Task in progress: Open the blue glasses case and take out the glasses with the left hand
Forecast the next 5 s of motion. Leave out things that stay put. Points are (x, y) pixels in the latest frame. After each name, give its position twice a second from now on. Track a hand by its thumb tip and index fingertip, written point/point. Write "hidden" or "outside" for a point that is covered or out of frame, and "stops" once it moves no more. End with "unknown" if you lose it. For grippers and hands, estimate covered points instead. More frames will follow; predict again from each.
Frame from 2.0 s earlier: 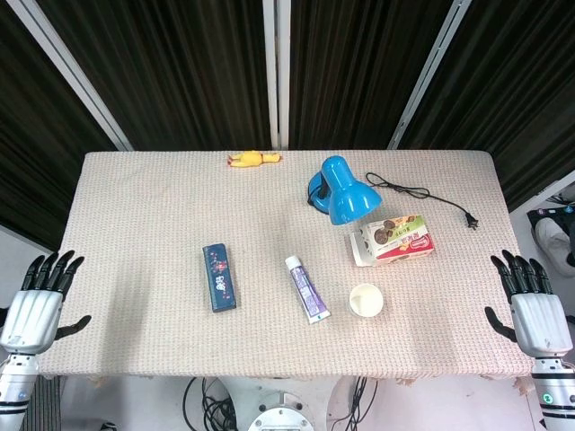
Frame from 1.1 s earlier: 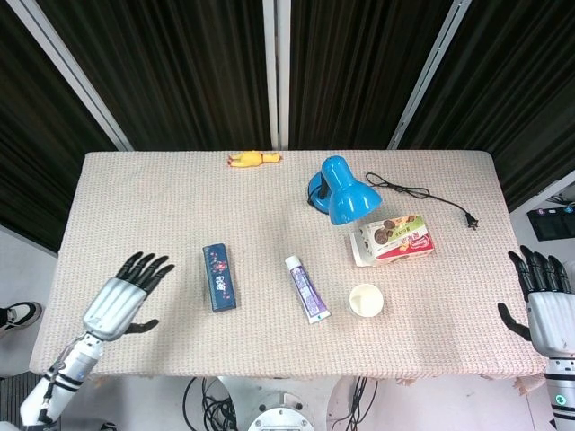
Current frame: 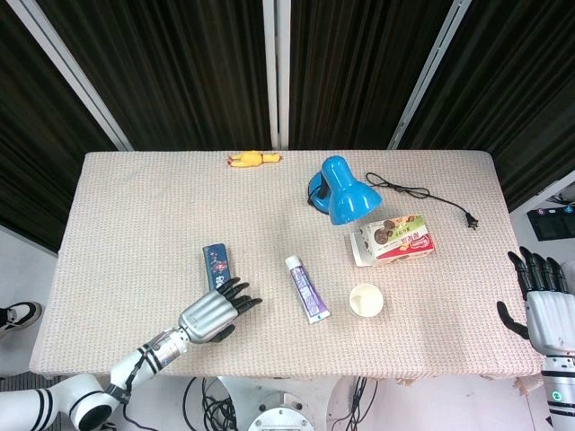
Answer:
blue glasses case: (219, 277) (216, 277) (209, 269) (204, 265) stops
left robot hand: (234, 327)/(261, 300) (221, 318)/(247, 292) (198, 310)/(222, 282) (183, 300)/(202, 270) (181, 295)/(197, 265) (185, 289)/(201, 250) (197, 284)/(208, 245) (195, 278)/(208, 238) stops
right robot hand: (500, 302)/(509, 252) (500, 300)/(510, 251) (496, 301)/(505, 251) (492, 301)/(501, 251) (492, 301)/(501, 251) (497, 300)/(506, 251) (501, 296)/(510, 247) (505, 292)/(515, 242) (503, 293)/(513, 243) stops

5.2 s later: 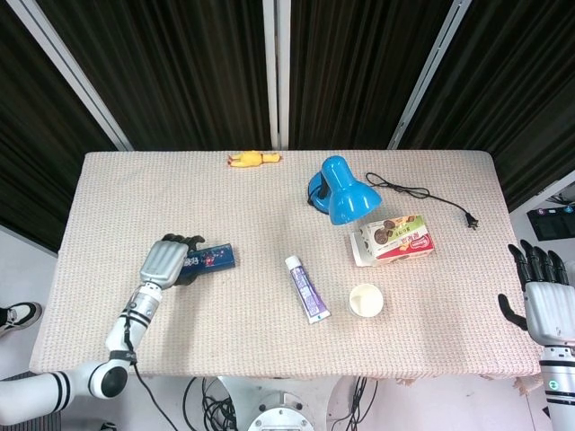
blue glasses case: (203, 261) (204, 260) (203, 260) (199, 255) (196, 248) (196, 246) (196, 246) (194, 253) (192, 268) (195, 274) (195, 274)
thin-framed glasses: hidden hidden hidden hidden (201, 256) (201, 256) (201, 256) (201, 260) (203, 269) stops
left robot hand: (195, 275)/(204, 241) (196, 272)/(203, 242) (195, 267)/(201, 239) (185, 247)/(187, 216) (178, 228)/(177, 189) (179, 250)/(185, 211) (171, 281)/(184, 245) (175, 297)/(190, 261) (194, 307)/(212, 272) (220, 289)/(240, 255) (229, 268)/(247, 237)
right robot hand: (501, 295)/(509, 245) (501, 294)/(509, 245) (499, 293)/(506, 244) (495, 293)/(501, 244) stops

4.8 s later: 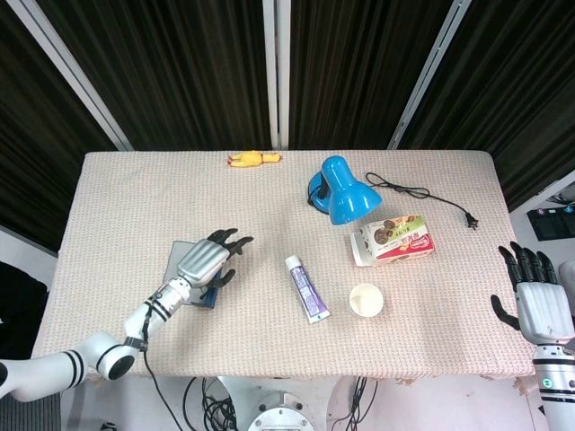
blue glasses case: (195, 274) (195, 274) (184, 279) (176, 291) (169, 304) (172, 318) stops
thin-framed glasses: (206, 272) (206, 272) (197, 274) (184, 279) (171, 287) (168, 302) stops
left robot hand: (234, 270)/(252, 239) (223, 266)/(240, 235) (208, 265)/(225, 232) (188, 265)/(202, 232) (166, 272)/(178, 241) (158, 286)/(170, 258) (166, 295)/(179, 252) (170, 300)/(181, 262) (172, 304)/(180, 269) (175, 299)/(183, 268) (174, 297)/(183, 268)
right robot hand: (493, 295)/(500, 247) (493, 296)/(499, 248) (487, 295)/(491, 247) (480, 291)/(483, 242) (473, 287)/(476, 240) (472, 288)/(474, 241) (475, 287)/(478, 239) stops

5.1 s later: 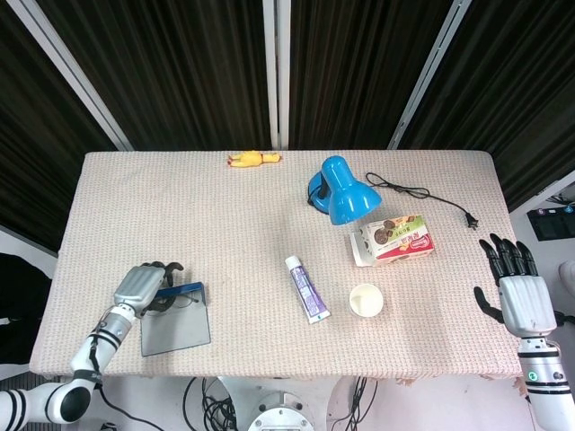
blue glasses case: (174, 319) (174, 319) (176, 318) (181, 315) (188, 305) (191, 299) (193, 295) (196, 292) (199, 288) stops
thin-framed glasses: (167, 304) (167, 304) (168, 304) (171, 303) (178, 295) (183, 289) (190, 294) (200, 308) (205, 305) stops
left robot hand: (174, 297)/(182, 268) (174, 298)/(183, 270) (176, 296)/(183, 270) (178, 293)/(184, 267) (182, 286)/(191, 259) (187, 282)/(199, 256) (191, 279)/(207, 256) (197, 275)/(215, 255) (199, 270)/(218, 244) (197, 271)/(211, 224) (195, 300)/(199, 255)

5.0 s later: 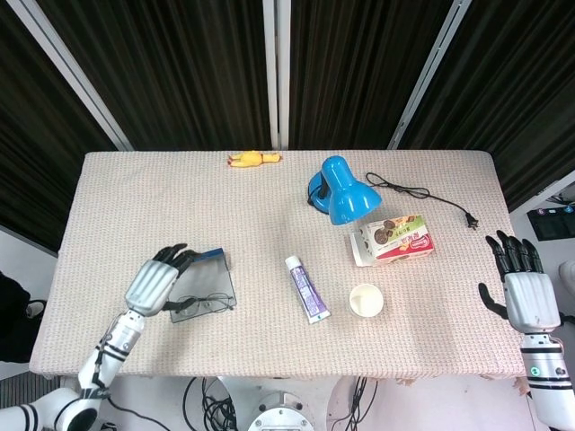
thin-framed glasses: (204, 304) (204, 304) (204, 304) (204, 304) (202, 306) (194, 310) (192, 309) (212, 326) (242, 339) (266, 336) (276, 328)
left robot hand: (195, 300)/(199, 255) (193, 319)/(203, 277) (200, 317)/(210, 278) (202, 313)/(212, 280) (203, 314)/(212, 289) (204, 314)/(212, 295) (207, 312)/(214, 295) (226, 329)/(234, 314) (255, 343)/(264, 330) (278, 339)/(289, 326) (283, 335)/(305, 309)
right robot hand: (482, 284)/(487, 236) (488, 283)/(495, 235) (489, 283)/(497, 235) (488, 284)/(495, 236) (487, 285)/(493, 237) (487, 285)/(493, 237) (487, 285)/(493, 237) (490, 285)/(497, 236) (495, 285)/(505, 237) (504, 284)/(516, 236) (507, 284)/(520, 235)

